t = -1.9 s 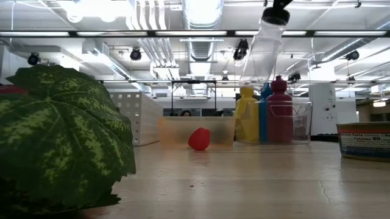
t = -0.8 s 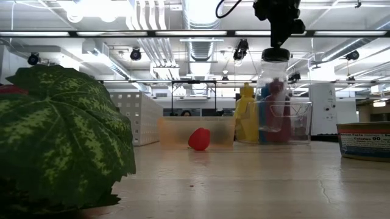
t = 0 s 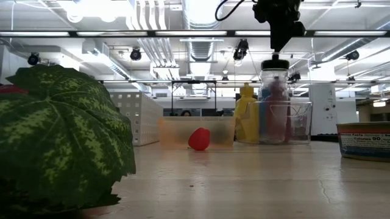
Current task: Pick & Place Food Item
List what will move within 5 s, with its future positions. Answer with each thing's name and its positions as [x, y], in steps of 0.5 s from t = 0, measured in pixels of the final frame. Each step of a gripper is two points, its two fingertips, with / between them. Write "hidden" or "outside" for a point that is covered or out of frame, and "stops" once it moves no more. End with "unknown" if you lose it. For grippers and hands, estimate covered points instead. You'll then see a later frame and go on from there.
clear bottle with black cap: [274, 100] [276, 101] [278, 101] [281, 101] stops
robot's left gripper: outside outside outside outside outside outside outside outside [191, 72]/[197, 65] [197, 112]/[205, 113] [206, 126]/[213, 128]
robot's right gripper: [273, 49]/[276, 52] [272, 49]/[277, 53] [272, 51]/[277, 54] [275, 49]/[279, 51] [283, 23]/[284, 23] outside outside outside outside outside outside

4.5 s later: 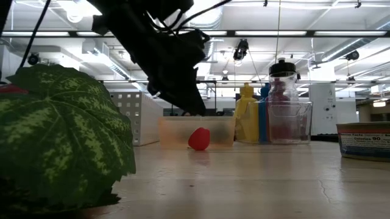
red strawberry: [199, 139] [199, 139] [199, 139] [197, 139] [198, 139] [198, 139] [201, 119] [206, 84] [193, 96] [195, 95] [198, 122]
robot's left gripper: [197, 112]/[205, 113] [206, 126]/[213, 128] [200, 135]/[207, 138] [198, 144]/[205, 148] [197, 144]/[205, 149] [198, 144]/[204, 148] [205, 119]/[211, 120] [207, 88]/[215, 86] [192, 101]/[201, 100] [195, 99]/[204, 97] [191, 103]/[202, 101]

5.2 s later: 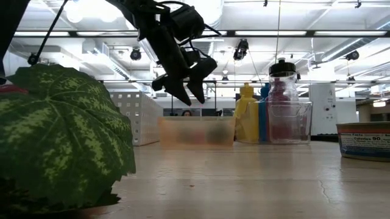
tuna can: [373, 141] [373, 141] [373, 141] [373, 141] [373, 141] [373, 141] [373, 141] [367, 141] [327, 142] [270, 141] [257, 141]
robot's left gripper: [191, 103]/[203, 101] [190, 99]/[205, 96] [197, 66]/[206, 56] [196, 19]/[198, 9] outside outside outside outside outside outside outside
robot's right gripper: outside outside outside [338, 0]/[338, 0] [366, 63]/[366, 63] [342, 92]/[342, 92] [361, 97]/[361, 97] [365, 131]/[365, 131] [316, 134]/[316, 134] [260, 127]/[260, 127] [246, 125]/[246, 125]

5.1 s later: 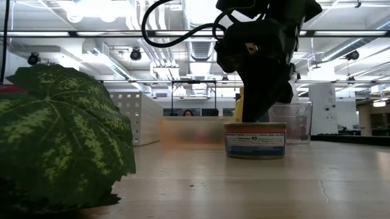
tuna can: [255, 141] [255, 141] [255, 141] [255, 141] [255, 141] [255, 141] [255, 141] [256, 141] [255, 139] [249, 134] [239, 128]
robot's left gripper: outside outside outside outside [201, 9]/[201, 9] [214, 63]/[214, 63] [221, 87]/[221, 87] [221, 103]/[222, 103] [227, 122]/[227, 122] [220, 126]/[220, 126] [213, 129]/[213, 129]
robot's right gripper: [246, 125]/[246, 125] [252, 85]/[252, 85] [266, 26]/[266, 26] [284, 4]/[284, 4] outside outside outside outside outside outside outside

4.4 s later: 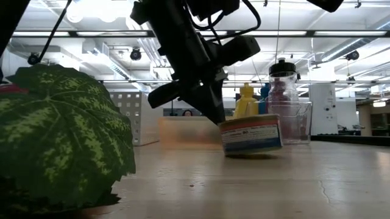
tuna can: [250, 135] [241, 129] [227, 125] [220, 126] [223, 128] stops
robot's left gripper: [221, 125]/[221, 125] [214, 129]/[214, 129] [206, 132]/[206, 132] [191, 145]/[191, 145] [189, 136]/[189, 136] [175, 102]/[175, 102] [176, 62]/[177, 62] [191, 40]/[191, 40] [201, 22]/[201, 22] outside [225, 26]/[225, 26]
robot's right gripper: outside outside outside outside outside outside outside outside [342, 7]/[342, 7] [329, 16]/[329, 16] [330, 11]/[330, 11]

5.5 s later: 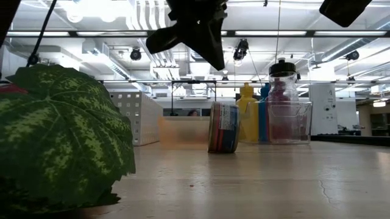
robot's left gripper: [220, 67]/[220, 67] [221, 67]/[223, 66] [220, 68]/[223, 67] [220, 69]/[223, 68] [216, 72]/[226, 67] [213, 84]/[234, 74] [203, 98]/[244, 85] [198, 119]/[239, 108] [192, 119]/[231, 111] [202, 127]/[240, 120] [206, 127]/[236, 120]

